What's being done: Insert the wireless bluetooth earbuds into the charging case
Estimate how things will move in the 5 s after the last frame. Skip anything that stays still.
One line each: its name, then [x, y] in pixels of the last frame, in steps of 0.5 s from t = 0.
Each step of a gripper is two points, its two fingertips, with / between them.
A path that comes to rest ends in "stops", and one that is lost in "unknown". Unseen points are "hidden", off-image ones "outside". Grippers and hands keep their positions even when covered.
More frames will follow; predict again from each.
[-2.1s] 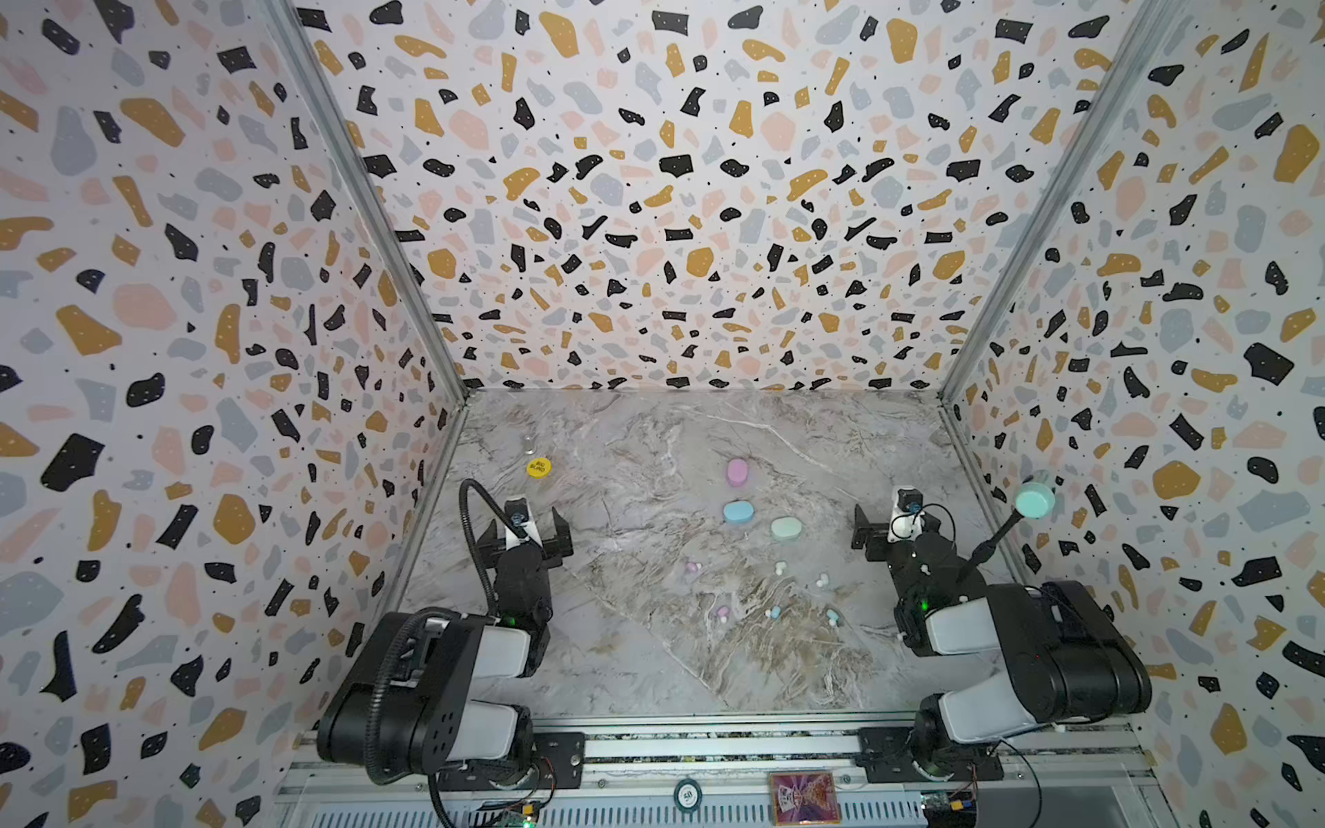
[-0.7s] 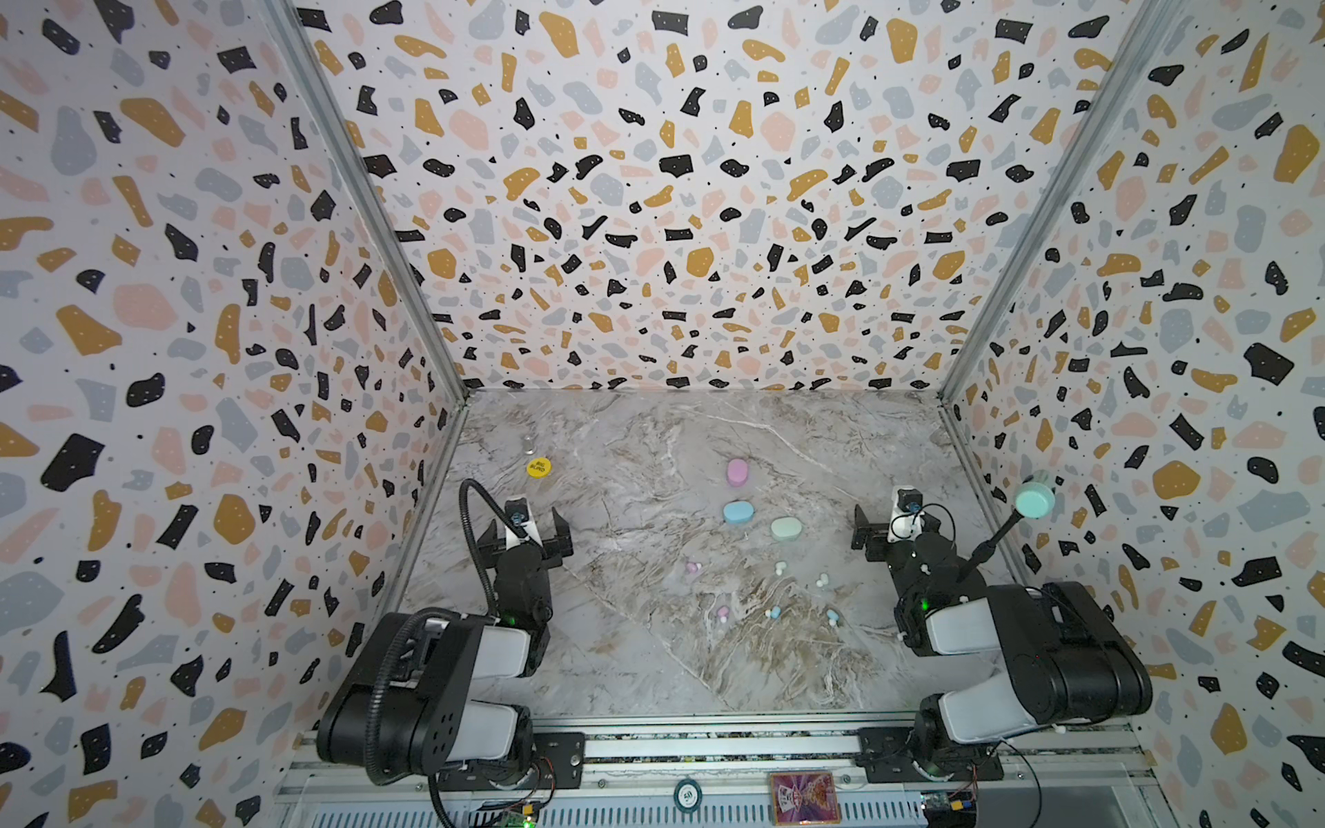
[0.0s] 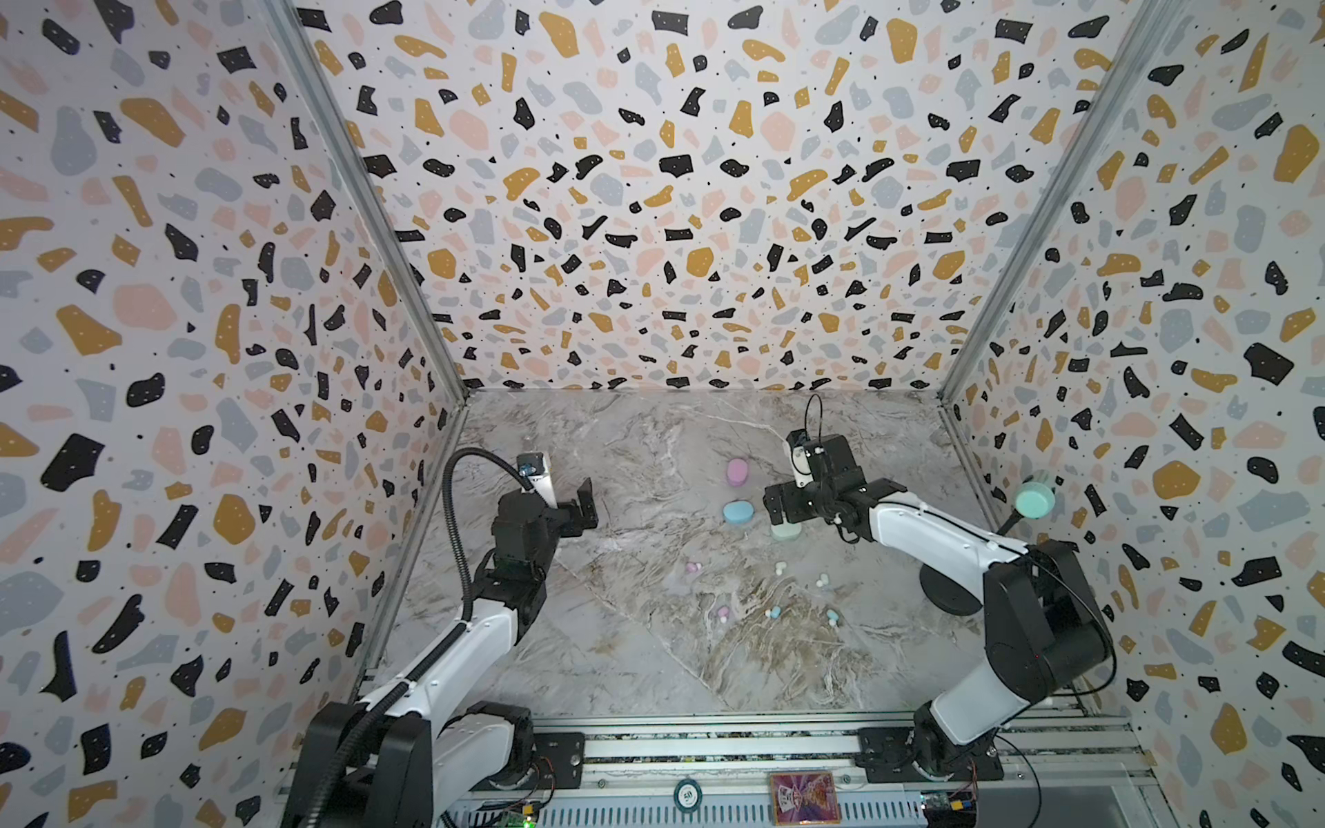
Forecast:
mint green charging case: [787, 528] [787, 528] [787, 528] [787, 528] [787, 528] [787, 528] hidden hidden [739, 505] stops
robot's left gripper: [533, 487]/[588, 483] [559, 490]/[610, 487] [570, 497]/[621, 494] [573, 498]/[623, 496] [573, 498]/[623, 496] [604, 498]/[653, 504] [681, 501]/[721, 533] [715, 493]/[746, 537] [726, 488]/[751, 527] [734, 489]/[753, 520] [738, 493]/[754, 521]
robot's right gripper: [767, 500]/[812, 490] [768, 520]/[808, 516] [767, 529]/[804, 525] [768, 527]/[800, 524] [770, 530]/[799, 526] [773, 526]/[802, 523] [760, 498]/[789, 495] [733, 495]/[762, 491] [724, 499]/[753, 495] stops

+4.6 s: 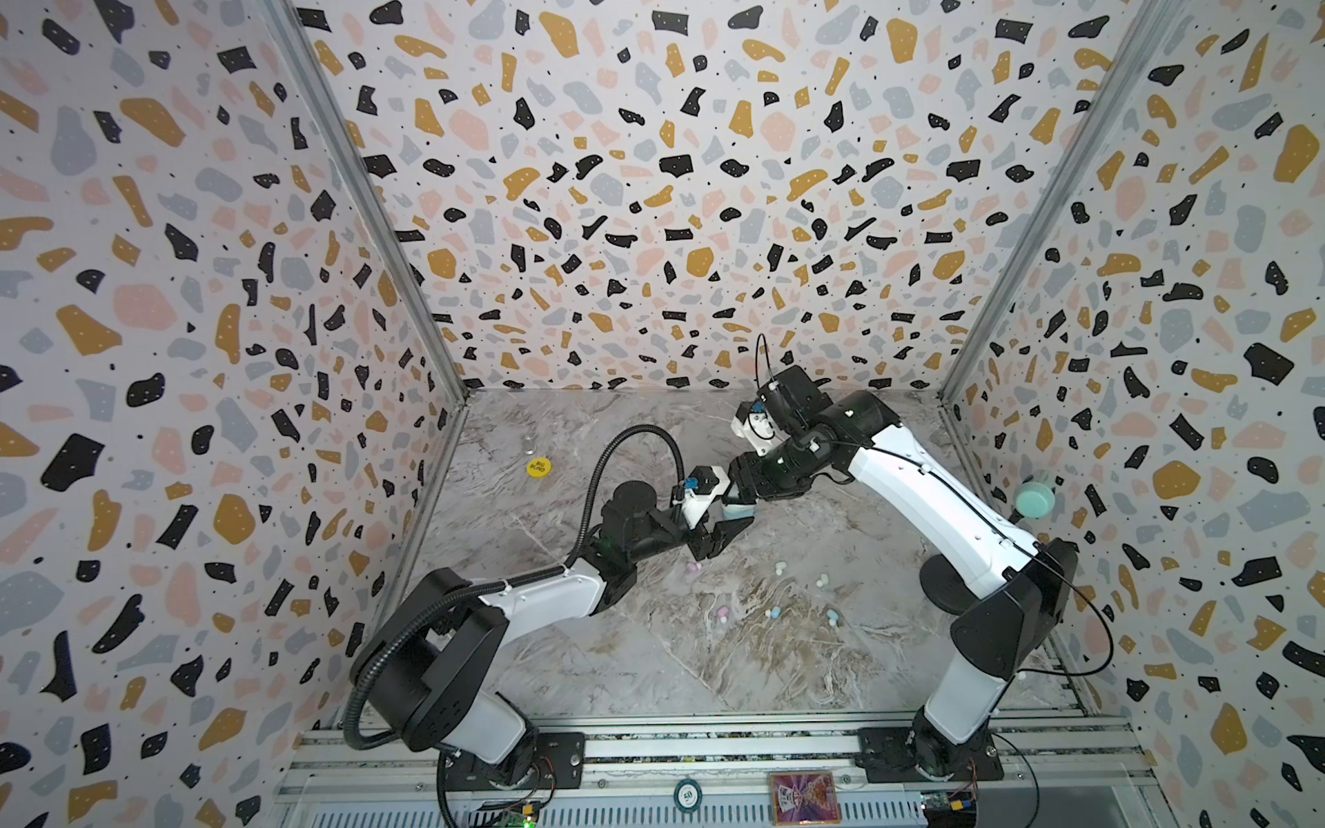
mint green charging case: [739, 505] [739, 505] [739, 505] [740, 506] [742, 515] [744, 531] stops
robot's left gripper: [735, 492]/[753, 522] [738, 493]/[754, 520] [739, 495]/[751, 515] [739, 496]/[751, 516] [740, 510]/[751, 531] [745, 537]/[751, 559] stops
robot's right gripper: [723, 500]/[752, 496] [722, 500]/[751, 496] [722, 501]/[751, 497] [722, 502]/[753, 498] [756, 493]/[795, 492] [766, 541]/[790, 506] [750, 564]/[764, 523] [750, 559]/[766, 522] [752, 549]/[769, 516] [758, 519]/[785, 484] [776, 512]/[814, 481]

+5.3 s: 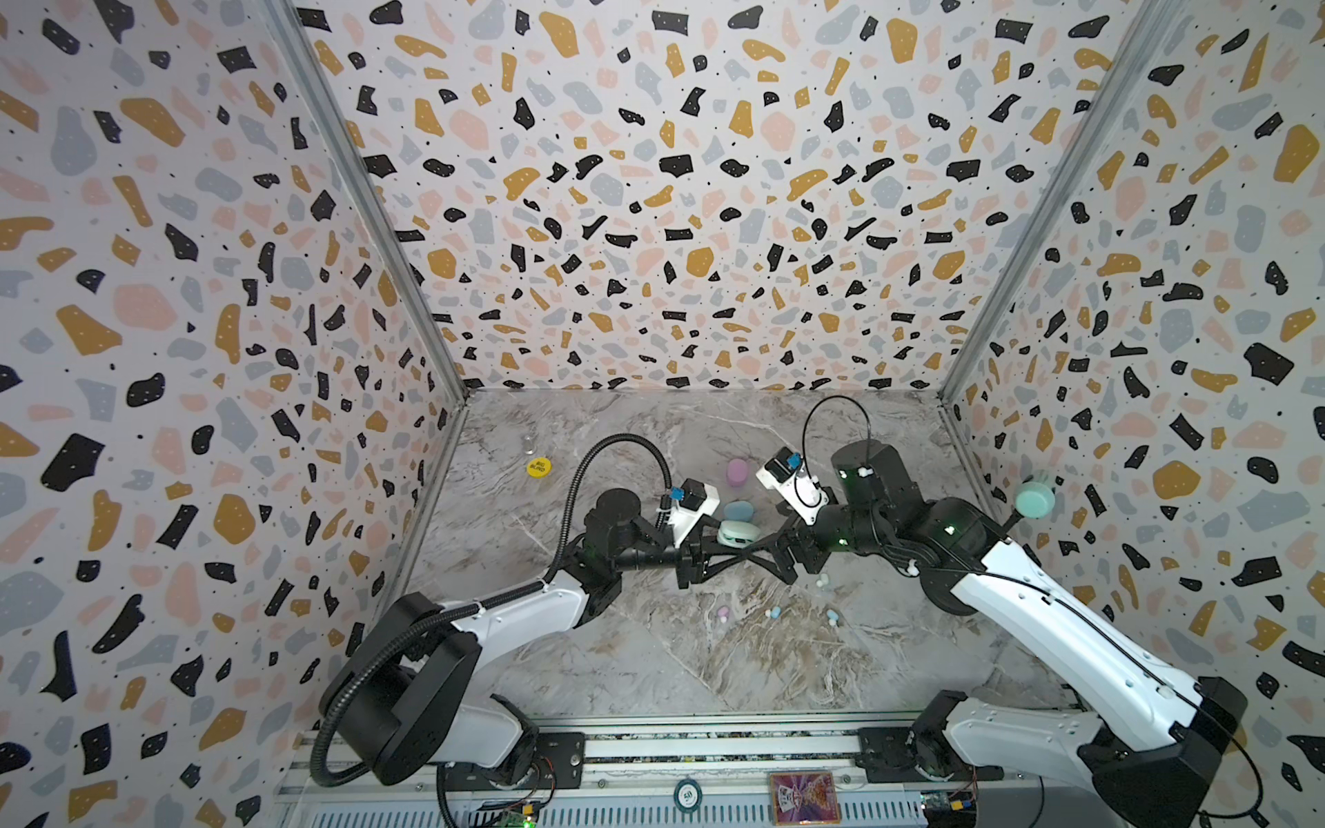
robot's right gripper: [745, 551]/[778, 510] [746, 539]/[780, 502] [750, 526]/[786, 491] [768, 530]/[804, 500] [780, 550]/[822, 546] [804, 566]/[837, 575] [803, 577]/[833, 587] [797, 574]/[825, 585] [791, 560]/[818, 572] [797, 560]/[822, 571] [792, 558]/[812, 565]

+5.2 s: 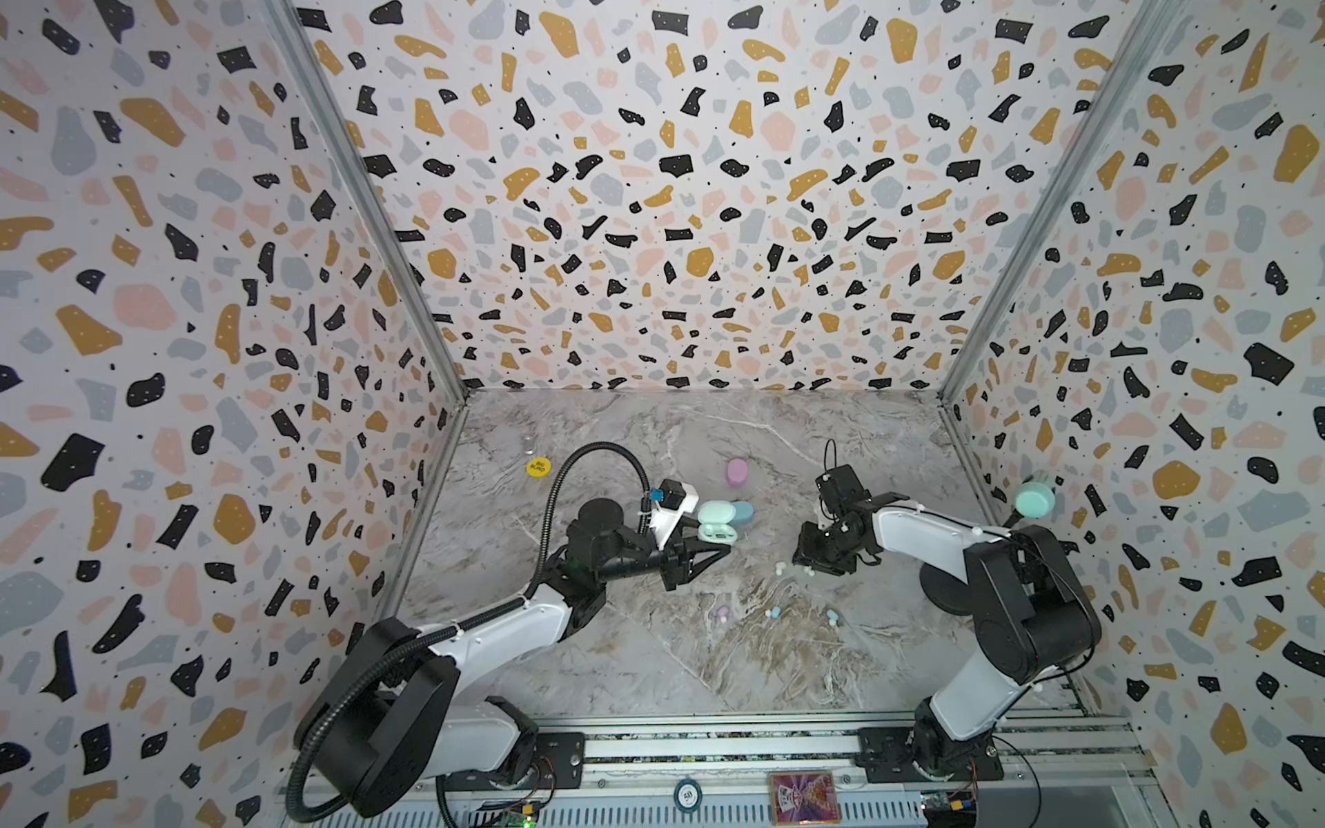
mint green charging case: [716, 522] [716, 522] [714, 524] [714, 524] [714, 524] [727, 515] [741, 511] [752, 522] stops
robot's left gripper: [719, 532]/[728, 549] [719, 533]/[728, 550] [718, 534]/[728, 552] [718, 535]/[727, 552] [718, 535]/[727, 553] [732, 526]/[740, 544] [747, 523]/[753, 542] [759, 531]/[762, 553] stops
robot's right gripper: [794, 560]/[812, 566] [799, 564]/[812, 566] [801, 566]/[812, 568] [803, 568]/[811, 569] [800, 565]/[807, 566] [791, 511]/[797, 512] [779, 512]/[782, 511] [766, 527]/[768, 526] stops

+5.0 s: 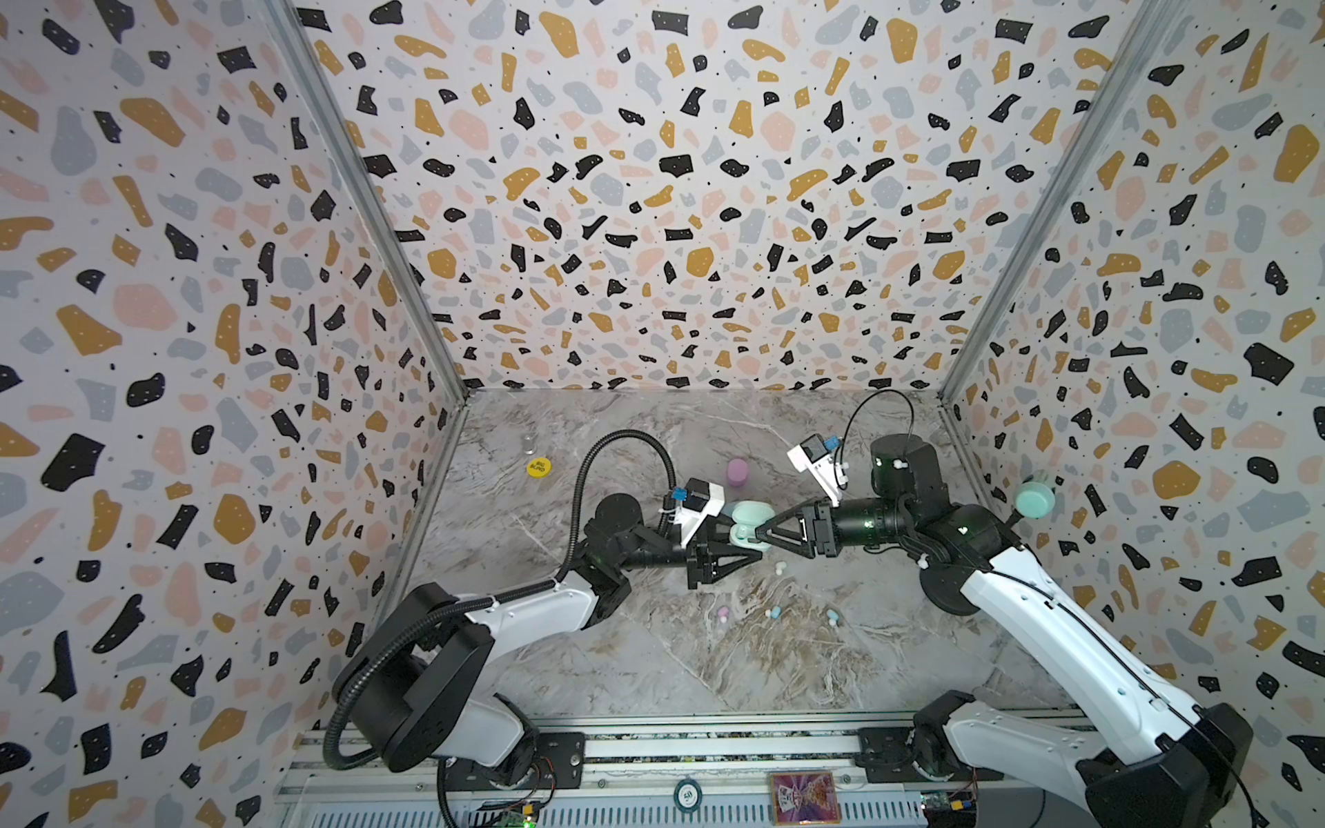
mint green charging case: [752, 524] [747, 522] [724, 512] [703, 510] [693, 513] stops
first mint green earbud: [758, 534] [755, 534] [732, 523] [713, 520] [703, 521] stops
robot's left gripper: [759, 535]/[762, 557] [756, 534]/[761, 556] [727, 522]/[736, 541] [706, 519]/[718, 535] [698, 520]/[711, 536] stops
robot's right gripper: [757, 532]/[767, 526] [757, 537]/[770, 530] [776, 573]/[797, 568] [780, 577]/[812, 589] [769, 566]/[794, 579] [765, 558]/[788, 571] [760, 552]/[783, 562] [768, 556]/[786, 559] [771, 562]/[783, 563] stops

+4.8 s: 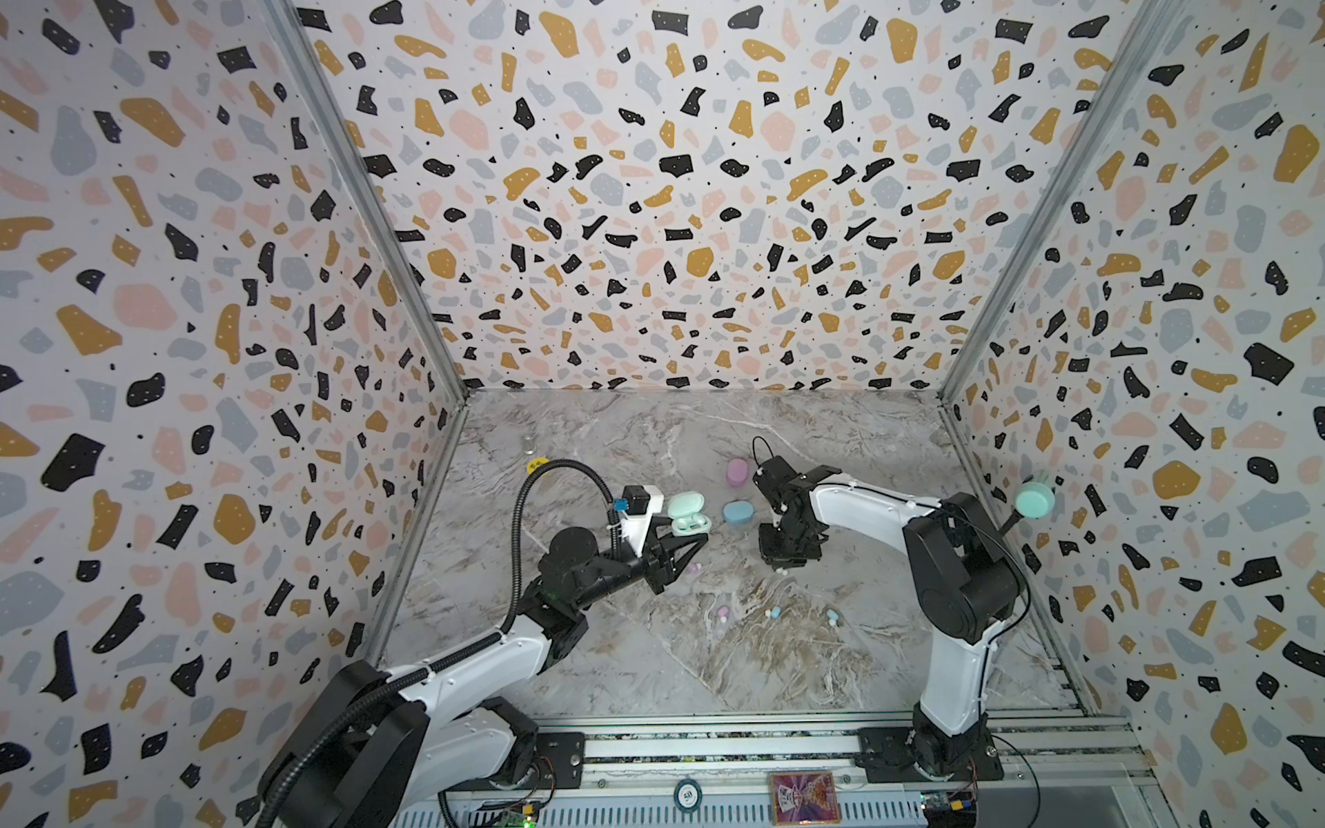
mint green charging case: [687, 513] [696, 515] [714, 493] [718, 497] [720, 500] [720, 501] [718, 503] [718, 505] [719, 505] [725, 508] [725, 517]
first mint green earbud: [698, 522] [706, 524] [725, 503] hidden hidden hidden hidden hidden [729, 514] [735, 517] hidden
second mint green earbud: [781, 567] [774, 555] hidden hidden [708, 497] [708, 498] [706, 508] [706, 512] [710, 516] [716, 517] hidden
robot's left gripper: [693, 522]/[706, 537] [700, 524]/[712, 539] [720, 503]/[731, 519] [730, 508]/[739, 526] stops
robot's right gripper: [773, 567]/[780, 567] [768, 547]/[775, 547] [764, 506]/[770, 507] [737, 494]/[741, 495] [714, 492]/[717, 492] [706, 499]/[710, 499] [704, 508]/[708, 508] [709, 507]/[718, 507] [726, 480]/[741, 480] [703, 459]/[721, 458] [721, 507]/[739, 503]

